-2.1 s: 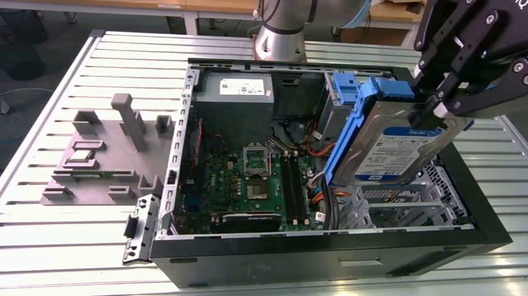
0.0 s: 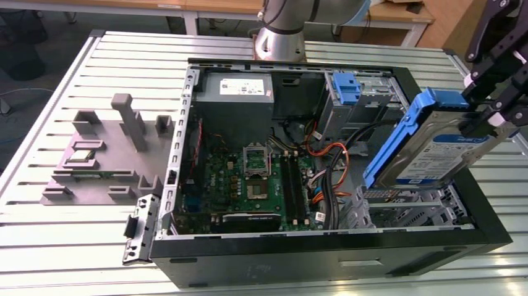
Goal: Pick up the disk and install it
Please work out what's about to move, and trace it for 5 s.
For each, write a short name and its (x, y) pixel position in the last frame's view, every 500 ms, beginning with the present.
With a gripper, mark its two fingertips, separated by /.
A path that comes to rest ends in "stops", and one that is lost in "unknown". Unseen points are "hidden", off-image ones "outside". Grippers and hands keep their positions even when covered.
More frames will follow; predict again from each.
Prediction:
hard disk in blue caddy: (435, 144) (434, 147) (434, 149) (434, 152) (433, 155) (433, 157) stops
black two-finger gripper: (460, 120)/(465, 132) (459, 123)/(465, 135) (459, 126)/(465, 138) (458, 130)/(464, 141) (458, 133)/(464, 144) (458, 135)/(464, 146) (458, 136)/(464, 147) (457, 136)/(462, 147) stops

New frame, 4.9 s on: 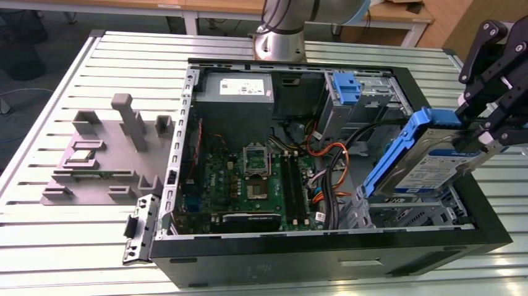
hard disk in blue caddy: (429, 156) (429, 156) (428, 157) (428, 158) (428, 158) (427, 160) (426, 161) (425, 162) (424, 164) (422, 166) (419, 169)
black two-finger gripper: (453, 136)/(459, 148) (452, 137)/(458, 148) (451, 138)/(457, 150) (451, 139)/(457, 150) (451, 139)/(456, 151) (449, 140)/(455, 152) (448, 141)/(454, 152) (447, 142)/(453, 153) (445, 145)/(451, 156) (442, 148)/(447, 159) (438, 152)/(443, 163)

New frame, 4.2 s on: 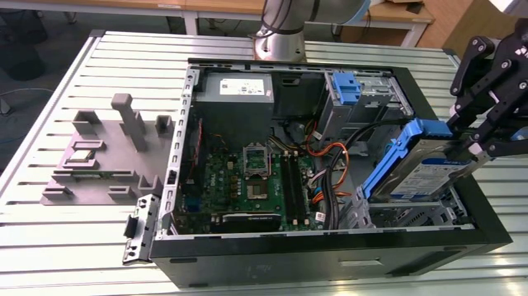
hard disk in blue caddy: (423, 164) (421, 168) (418, 171) (415, 174) (413, 177) (410, 179) (408, 181) (403, 187) (397, 194) (391, 200) (385, 207)
black two-finger gripper: (444, 146)/(450, 157) (440, 150)/(446, 161) (436, 154)/(441, 165) (432, 158)/(437, 169) (429, 161)/(434, 172) (425, 164)/(430, 175) (422, 167)/(427, 178) (419, 166)/(425, 179) (417, 163)/(424, 181) (414, 161)/(423, 182) (412, 159)/(422, 183)

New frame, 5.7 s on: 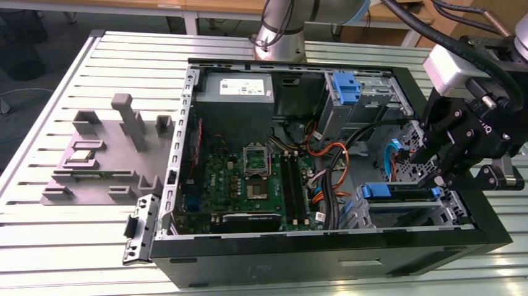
black two-finger gripper: (411, 160)/(420, 185) (411, 160)/(420, 185) (411, 160)/(420, 185) (409, 159)/(418, 183) (406, 156)/(415, 180) (401, 156)/(412, 176) (398, 156)/(410, 173) (397, 152)/(409, 171) (397, 148)/(408, 169) stops

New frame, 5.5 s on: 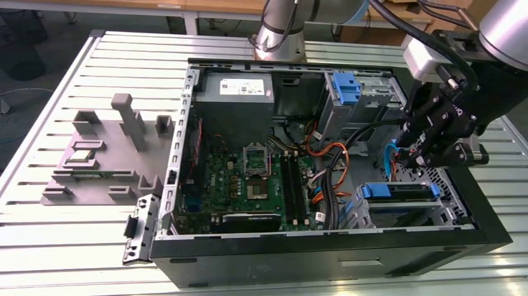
black two-finger gripper: (397, 145)/(407, 166) (397, 147)/(405, 165) (396, 150)/(403, 164) (396, 152)/(401, 163) (396, 155)/(399, 163) stops

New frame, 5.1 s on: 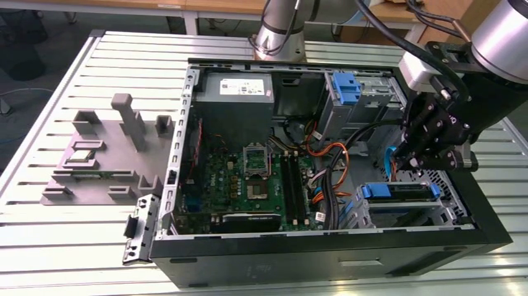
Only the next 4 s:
black two-finger gripper: (394, 156)/(399, 168) (394, 157)/(399, 168) (395, 158)/(399, 168) (395, 159)/(399, 168) (396, 160)/(399, 168) (397, 161)/(400, 169) (398, 163)/(400, 171) (398, 164)/(401, 173) (400, 167)/(402, 175)

